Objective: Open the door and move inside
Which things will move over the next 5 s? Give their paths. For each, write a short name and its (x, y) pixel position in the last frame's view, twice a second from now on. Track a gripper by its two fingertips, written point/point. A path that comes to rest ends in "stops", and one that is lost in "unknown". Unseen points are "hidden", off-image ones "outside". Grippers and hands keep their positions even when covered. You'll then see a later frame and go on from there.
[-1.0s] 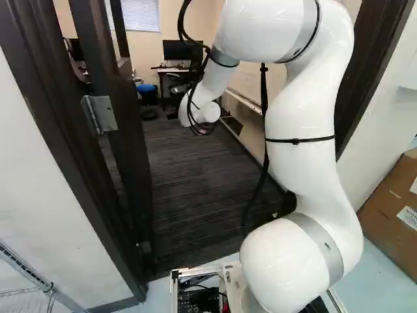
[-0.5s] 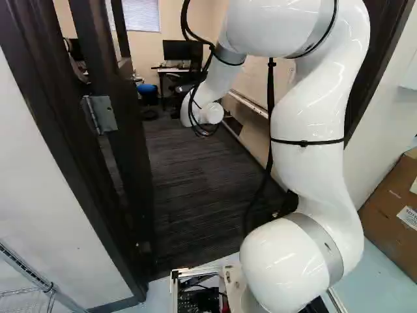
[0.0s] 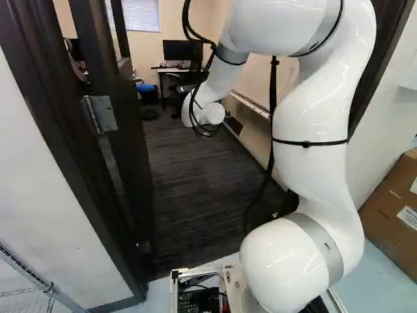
robot's right gripper: (175, 114)/(197, 110) (179, 115)/(201, 111) (186, 117)/(210, 114) (197, 123)/(222, 121) (207, 132)/(233, 129) (213, 138)/(241, 137) (216, 142)/(244, 140) stops

